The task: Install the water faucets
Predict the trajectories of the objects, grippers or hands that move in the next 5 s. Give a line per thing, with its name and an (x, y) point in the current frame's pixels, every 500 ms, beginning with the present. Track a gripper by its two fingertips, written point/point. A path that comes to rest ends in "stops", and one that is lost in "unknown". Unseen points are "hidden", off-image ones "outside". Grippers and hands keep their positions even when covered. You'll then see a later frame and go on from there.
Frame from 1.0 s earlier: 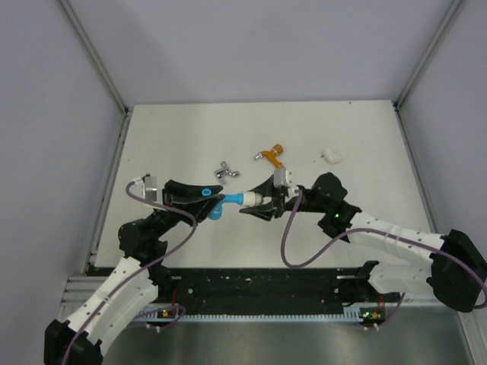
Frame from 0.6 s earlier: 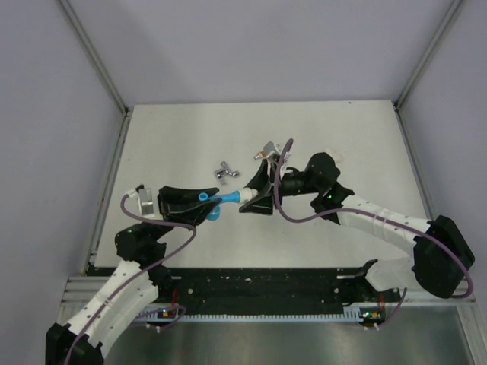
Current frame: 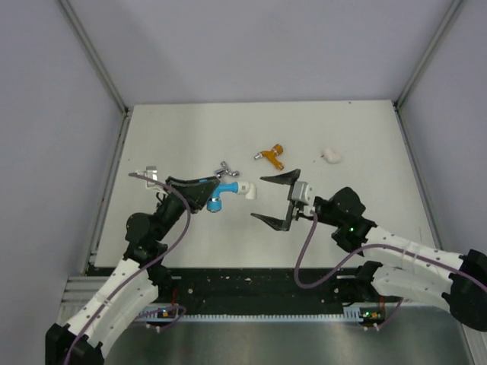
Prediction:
blue plastic faucet: (219, 195) (219, 196) (218, 197) (219, 199) (223, 202) (226, 198) (259, 180) (333, 172) (363, 183) (367, 181) (367, 181)
white pipe elbow fitting: (247, 190) (247, 191) (245, 193) (245, 196) (247, 201) (249, 200) (280, 196) (340, 196) (359, 203) (360, 199) (360, 199)
robot's left gripper: (216, 177)/(218, 179) (217, 176)/(219, 177) (217, 174)/(219, 176) (218, 181)/(221, 186) (226, 185)/(228, 189) (225, 184)/(228, 188) (163, 169)/(188, 170) (140, 196)/(170, 193) (125, 199)/(156, 190) (107, 205)/(136, 192) (89, 206)/(120, 194)
robot's right gripper: (251, 212)/(260, 178) (244, 204)/(251, 180) (242, 196)/(245, 182) (242, 206)/(246, 178) (229, 207)/(231, 182) (223, 207)/(223, 196) (260, 188)/(265, 182) (345, 176)/(354, 179) (359, 189)/(368, 193) (364, 168)/(389, 181) (388, 164)/(423, 172)

